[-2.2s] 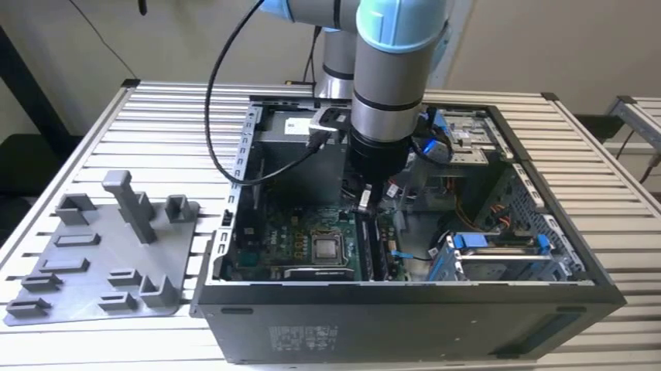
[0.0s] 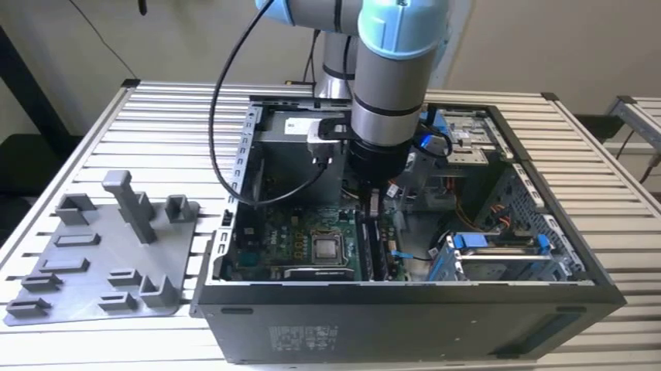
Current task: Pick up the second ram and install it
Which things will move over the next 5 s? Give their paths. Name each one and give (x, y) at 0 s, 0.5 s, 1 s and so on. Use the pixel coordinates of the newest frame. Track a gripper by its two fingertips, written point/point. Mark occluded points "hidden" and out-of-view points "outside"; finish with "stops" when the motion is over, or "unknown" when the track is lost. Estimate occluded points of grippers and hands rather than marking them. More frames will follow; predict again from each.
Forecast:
gripper: (366, 218)/(366, 219) (364, 220)/(364, 220) (366, 220)/(366, 220) (368, 222)/(368, 222) (368, 226)/(368, 226) (369, 229)/(369, 229) (369, 230)/(369, 230) (368, 231)/(368, 232) (368, 234)/(368, 234) (369, 229)/(369, 230) (371, 222)/(371, 222)

